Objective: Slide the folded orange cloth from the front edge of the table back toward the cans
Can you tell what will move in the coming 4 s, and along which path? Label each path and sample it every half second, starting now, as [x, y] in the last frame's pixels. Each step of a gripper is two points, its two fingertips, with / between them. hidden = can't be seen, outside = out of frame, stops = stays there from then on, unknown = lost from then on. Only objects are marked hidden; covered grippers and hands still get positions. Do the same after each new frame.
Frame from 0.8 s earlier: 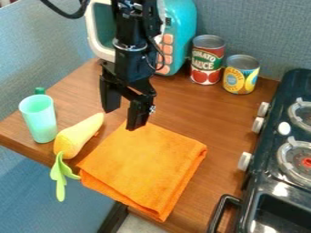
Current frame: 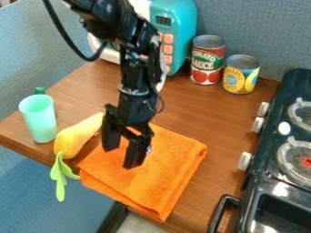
folded orange cloth: [143, 167] [142, 168] [160, 149] [183, 134] [191, 126] [194, 118] [191, 119] [189, 118] [189, 117]
black robot gripper: [110, 149]/[131, 166] [110, 159]/[130, 177] [128, 142]/[149, 160] [156, 127]/[179, 142] [164, 119]/[188, 131] [166, 110]/[190, 121] [162, 111]/[186, 122] [155, 94]/[181, 104] [143, 82]/[170, 92]

